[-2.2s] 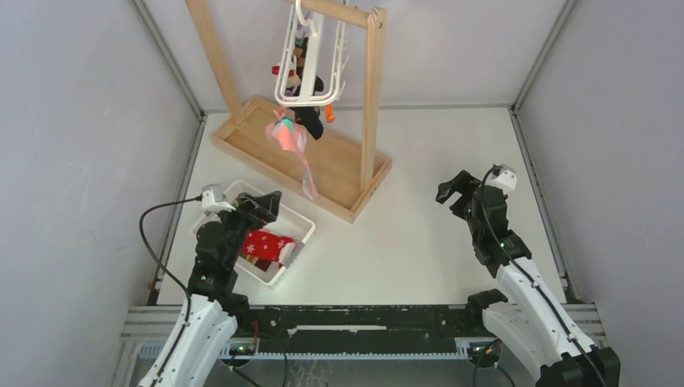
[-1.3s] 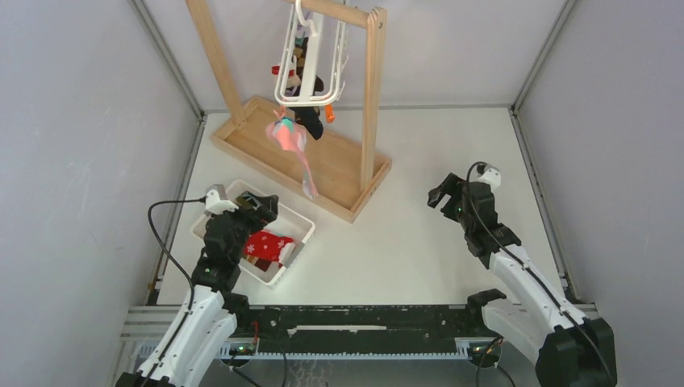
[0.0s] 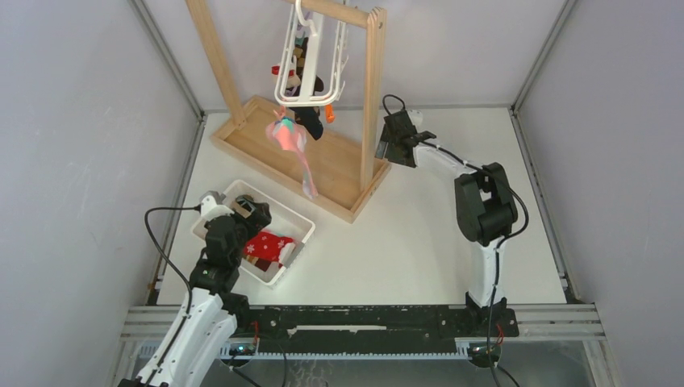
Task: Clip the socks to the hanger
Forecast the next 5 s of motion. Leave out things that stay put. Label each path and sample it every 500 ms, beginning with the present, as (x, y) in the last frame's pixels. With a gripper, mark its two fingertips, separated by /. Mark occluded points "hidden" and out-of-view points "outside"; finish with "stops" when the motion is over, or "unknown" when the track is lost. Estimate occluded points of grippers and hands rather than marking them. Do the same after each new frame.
wooden hanging rack: (302, 126) (311, 127) (320, 128) (334, 130) (340, 132) stops
white clip hanger: (312, 53) (325, 55) (338, 56) (355, 58) (363, 60) (362, 60) (361, 60) (362, 60) (363, 60) (366, 58) (370, 55)
pink sock with teal spots: (293, 149) (304, 151) (316, 153) (335, 158) (335, 159) (339, 160) (336, 159) (339, 161) (341, 162) (342, 160) (343, 156)
navy sock with red and cream cuff: (302, 101) (313, 103) (324, 106) (342, 107) (340, 109) (343, 106) (341, 109) (343, 108) (345, 107) stops
brown argyle sock: (300, 73) (313, 75) (325, 77) (341, 81) (343, 86) (347, 89) (342, 84) (345, 86) stops
left gripper: (238, 198)/(267, 204) (239, 197)/(268, 205) (239, 197)/(269, 205) (240, 195)/(270, 204) (240, 185)/(273, 194) (236, 146)/(271, 155) (243, 156)/(275, 165) (244, 162)/(271, 156) (244, 169)/(267, 148) (249, 168)/(269, 148) (256, 169)/(278, 156)
right gripper: (377, 156)/(389, 161) (387, 161)/(399, 167) (397, 167)/(409, 173) (410, 171)/(424, 178) (417, 176)/(434, 186) (421, 193)/(437, 202) (405, 203)/(419, 210) (399, 207)/(412, 214) (392, 211)/(404, 218) (389, 209)/(401, 216) (386, 201)/(400, 207)

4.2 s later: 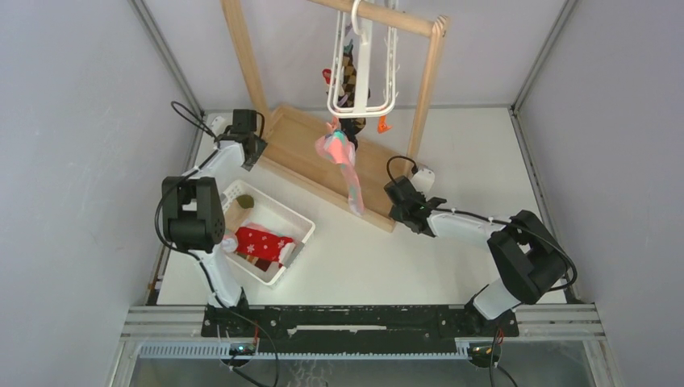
wooden hanging rack: (340, 132) (341, 130) (341, 128) (342, 126) (342, 124) stops
white clip hanger: (363, 60) (367, 57) (372, 54) (376, 51) (376, 50) (375, 49) (374, 45) (378, 42) stops
pink sock with teal spots: (342, 163) (342, 158) (343, 154) (343, 150) (341, 145) (339, 140) (339, 129) (341, 130) (358, 132) (361, 140) (363, 136)
navy sock with red and cream cuff: (345, 107) (347, 105) (349, 103) (350, 101) (352, 99) (354, 97) (359, 91) (356, 92) (354, 75) stops
brown argyle sock: (348, 90) (348, 86) (348, 83) (348, 79) (353, 78) (358, 77) (371, 76) (362, 67) (363, 67) (349, 78) (358, 72)
left gripper: (246, 168)/(265, 144) (253, 169)/(273, 152) (260, 170)/(282, 160) (267, 171)/(290, 168) (278, 176)/(302, 175) (290, 181)/(314, 183) (292, 179)/(316, 182) (290, 176)/(316, 178) (284, 170)/(308, 171) (286, 152)/(310, 140) (287, 155)/(311, 145)
right gripper: (390, 214)/(402, 220) (388, 206)/(400, 212) (385, 197)/(399, 203) (383, 189)/(398, 194) (372, 196)/(386, 200) (361, 205)/(374, 206) (366, 205)/(382, 206) (384, 198)/(410, 199) (384, 195)/(411, 198) (388, 191)/(409, 195) (388, 191)/(409, 195)

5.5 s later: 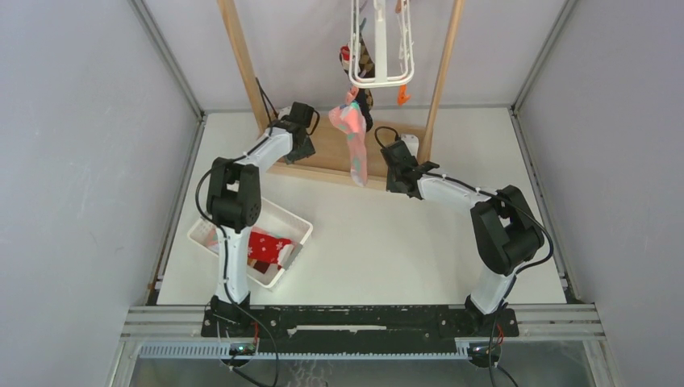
wooden hanging rack: (341, 120) (337, 123) (334, 125) (330, 127) stops
pink sock with teal spots: (352, 137) (352, 136) (352, 140) (354, 142) (355, 151) (357, 154) stops
navy sock with red and cream cuff: (358, 86) (353, 86) (349, 88) (347, 93) stops
brown argyle sock: (362, 71) (359, 74) (356, 76) (353, 79) (350, 83) (349, 84) stops
red snowflake sock: (262, 247) (262, 247) (262, 247) (262, 247) (261, 248) (260, 249) (260, 250) (260, 250) (259, 251) (250, 258) (253, 262)
left gripper: (289, 163)/(313, 152) (288, 173)/(310, 163) (287, 181)/(308, 172) (287, 187)/(310, 179) (288, 191)/(312, 183) (290, 192)/(315, 184) (291, 193)/(318, 184) (271, 207)/(294, 200) (265, 218)/(282, 212) (269, 227)/(284, 220) (284, 233)/(299, 226)
right gripper: (387, 190)/(408, 193) (388, 191)/(408, 194) (394, 190)/(412, 194) (400, 189)/(416, 193) (396, 184)/(415, 189) (397, 185)/(416, 190) (400, 187)/(418, 192) stops

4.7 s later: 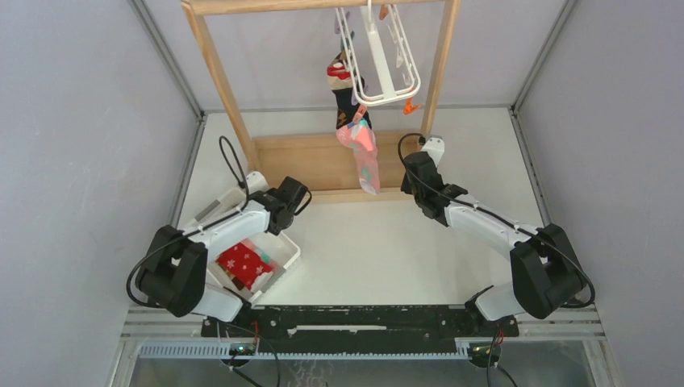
pink sock with teal spots: (361, 153) (363, 153) (363, 153) (375, 150) (380, 147) (395, 148) (403, 147) (402, 148) (398, 150) stops
navy sock with red and cream cuff: (347, 96) (348, 96) (349, 96) (348, 96) (351, 98) (357, 102) stops
white plastic basket: (239, 244) (261, 240) (287, 232) (332, 226) (363, 230) (377, 238) (382, 240) (378, 237) (372, 237) (369, 240) (374, 237)
red snowflake sock: (244, 264) (261, 259) (280, 251) (318, 236) (348, 232) (361, 239) (364, 242) (358, 239) (353, 240) (351, 243) (357, 241)
left gripper: (271, 232)/(286, 224) (297, 234)/(311, 228) (324, 236)/(337, 231) (362, 248)/(375, 244) (387, 265)/(400, 260) (396, 275)/(409, 269) (398, 276)/(412, 271) (395, 274)/(409, 269) (390, 274)/(404, 269) (385, 276)/(399, 270) (380, 271)/(398, 270)
right gripper: (402, 190)/(417, 195) (401, 191)/(417, 195) (406, 183)/(418, 193) (416, 187)/(424, 201) (420, 202)/(429, 213) (422, 209)/(431, 218) (420, 213)/(430, 220) (414, 213)/(426, 219) (408, 212)/(420, 218) (404, 216)/(417, 222) (410, 221)/(422, 227)

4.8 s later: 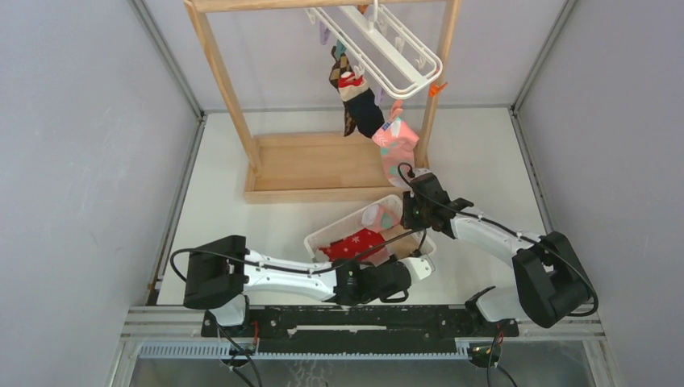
pink sock with teal spots: (398, 151) (395, 149) (392, 147) (405, 132) (426, 129) (401, 145) (397, 152) (394, 153) (389, 153) (383, 154) (378, 154)
navy sock with red and cream cuff: (361, 104) (359, 104) (356, 104) (359, 108) (368, 106) (366, 105) (353, 106) (348, 106) stops
white plastic basket: (370, 242) (384, 228) (399, 214) (436, 188) (464, 186) (479, 193) (492, 194) stops
red snowflake sock: (352, 247) (369, 227) (387, 207) (426, 172) (457, 173) (478, 183) (492, 186) stops
left gripper: (383, 277)/(397, 272) (375, 257)/(401, 266) (368, 236)/(405, 261) (336, 220)/(392, 245) (322, 218)/(381, 237) (307, 215)/(368, 230) (289, 215)/(351, 224) (284, 213)/(346, 220) (284, 210)/(346, 217) (283, 207)/(347, 215) (283, 204)/(347, 212)
right gripper: (403, 222)/(416, 228) (424, 219)/(436, 225) (445, 215)/(456, 223) (479, 211)/(487, 223) (498, 223)/(505, 234) (508, 233)/(517, 241) (516, 234)/(526, 240) (506, 224)/(517, 227) (490, 210)/(501, 211) (474, 196)/(486, 195) (457, 182)/(471, 178)

